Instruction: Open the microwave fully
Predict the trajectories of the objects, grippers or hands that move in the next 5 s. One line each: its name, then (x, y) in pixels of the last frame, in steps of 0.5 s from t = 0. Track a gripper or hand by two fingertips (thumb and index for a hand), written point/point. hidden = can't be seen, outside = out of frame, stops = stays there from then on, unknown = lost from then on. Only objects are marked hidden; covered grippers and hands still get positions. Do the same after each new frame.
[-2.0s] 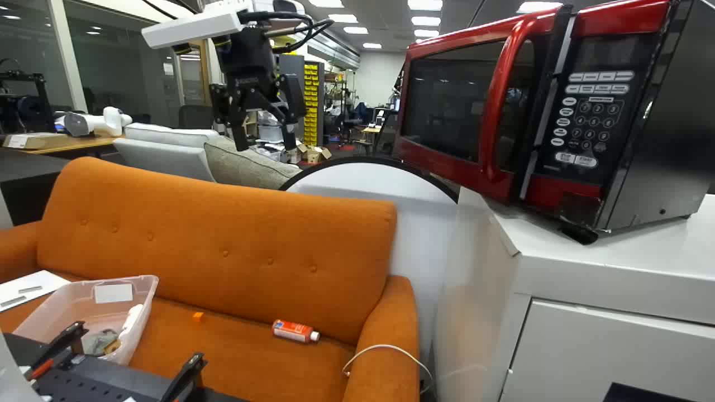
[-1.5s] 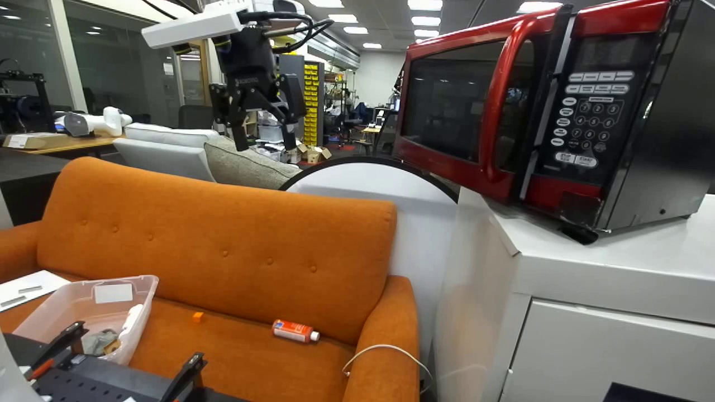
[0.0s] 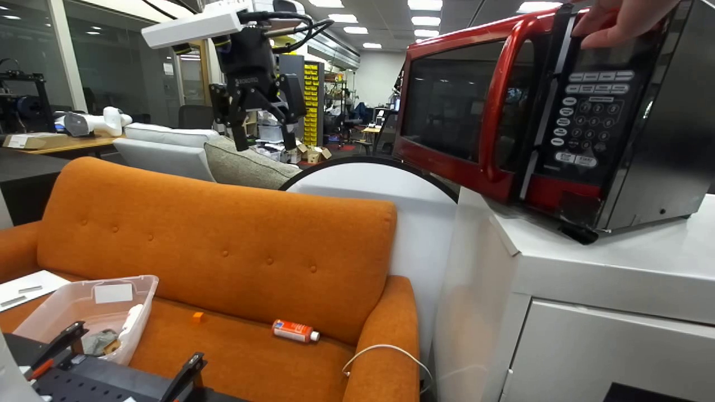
red and black microwave door: (478, 105) (457, 102) (436, 100) stops
human hand: (582, 45)/(573, 33) (541, 28)/(537, 2) (525, 23)/(502, 16) outside outside outside outside outside outside outside outside
gripper: (290, 149)/(246, 151) (290, 149)/(246, 151) (290, 149)/(246, 151) (290, 149)/(246, 151) (290, 149)/(246, 151) (290, 149)/(246, 151) (290, 149)/(246, 151) (290, 149)/(246, 151) (324, 104)/(282, 112) (349, 63)/(309, 77) (361, 47)/(322, 63)

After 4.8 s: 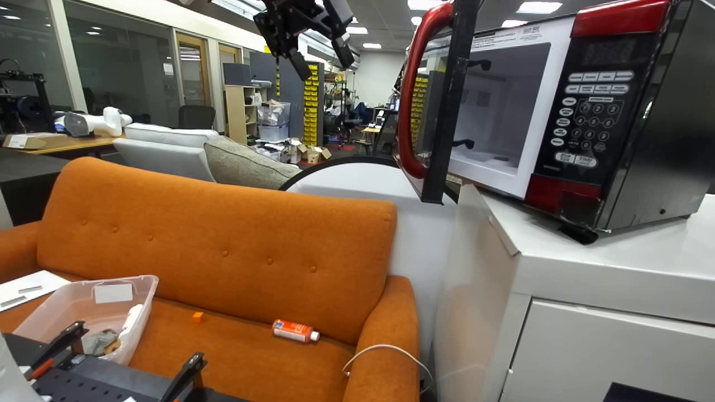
gripper: (349, 64)/(309, 77) (410, 13)/(370, 37) (455, 25)/(414, 47) (455, 20)/(413, 43) (452, 28)/(412, 48) (435, 45)/(397, 61) (425, 48)/(401, 57) (418, 57)/(416, 58) (428, 41)/(428, 41) (448, 33)/(448, 33) (443, 19)/(443, 19)

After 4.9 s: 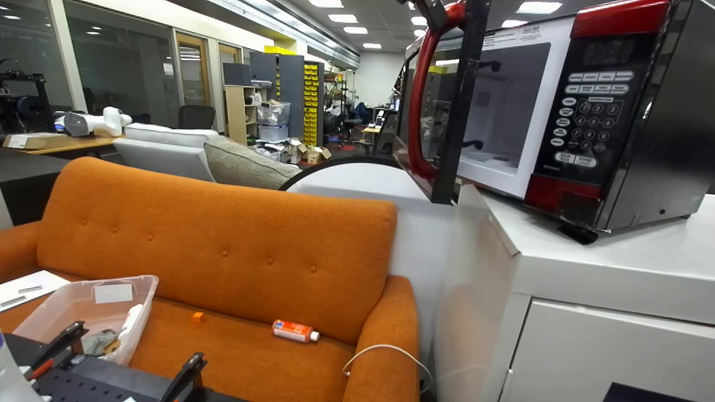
red and black microwave door: (440, 100) (440, 100) (429, 100) (418, 99) (402, 98) (377, 97) (377, 97) (376, 97) (376, 97) (370, 96) (364, 96)
gripper: (442, 23)/(441, 24) (465, 18)/(465, 18) (474, 48)/(473, 48) (473, 47)/(461, 50) (433, 23)/(402, 35) (409, 11)/(372, 29) (406, 13)/(370, 30) (406, 13)/(370, 30) (405, 11)/(368, 28) (385, 18)/(351, 31) (348, 11)/(312, 19)

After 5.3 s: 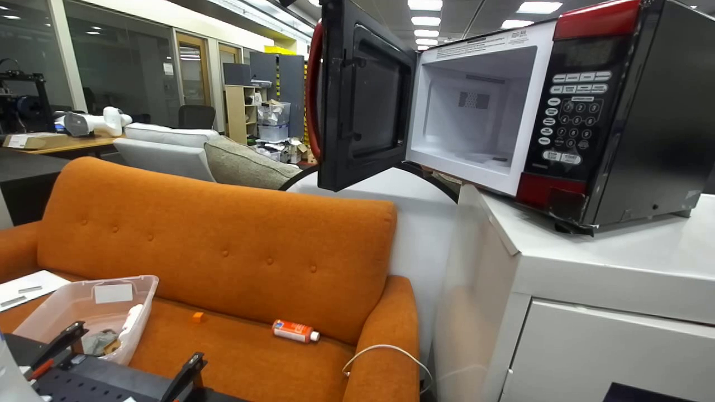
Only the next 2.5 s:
red and black microwave door: (361, 96) (357, 96) (349, 96) (341, 96) (329, 94) (326, 94)
gripper: outside/(293, 3) (319, 6)/(282, 5) (292, 20)/(254, 12) outside outside outside

